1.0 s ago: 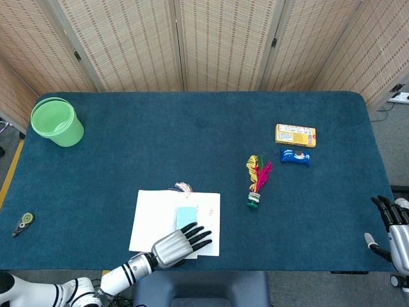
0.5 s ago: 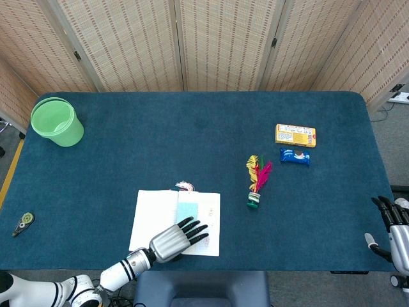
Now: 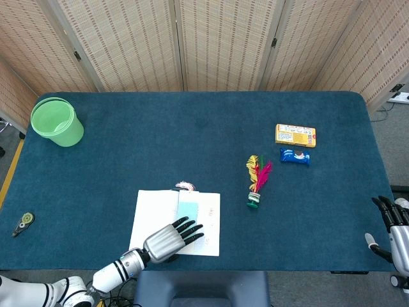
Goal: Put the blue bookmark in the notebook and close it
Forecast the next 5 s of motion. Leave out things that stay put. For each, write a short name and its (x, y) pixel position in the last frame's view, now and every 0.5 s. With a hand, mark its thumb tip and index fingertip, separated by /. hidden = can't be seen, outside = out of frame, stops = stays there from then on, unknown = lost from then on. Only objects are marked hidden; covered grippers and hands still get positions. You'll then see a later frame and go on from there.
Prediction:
light blue bookmark with tassel: (187, 221) (187, 221) (187, 221) (187, 221) (186, 220) (190, 217) (199, 212) stops
white notebook with yellow spine: (176, 223) (176, 223) (176, 223) (176, 223) (175, 222) (180, 218) (194, 212) (207, 215) stops
left robot hand: (178, 256)/(204, 234) (158, 251)/(181, 226) (146, 253)/(170, 228) (138, 253)/(161, 227) (134, 251)/(157, 224) (141, 243)/(163, 213) (161, 232)/(183, 202) (189, 229)/(210, 204) (202, 233)/(224, 207) (180, 220)/(196, 189) (131, 206)/(135, 170)
right robot hand: (367, 234)/(372, 198) (364, 233)/(369, 198) (363, 233)/(367, 196) (360, 232)/(364, 196) (359, 232)/(363, 196) (362, 233)/(366, 196) (366, 232)/(371, 196) (370, 233)/(376, 197) (374, 233)/(380, 197) (371, 232)/(377, 195) (362, 228)/(365, 193)

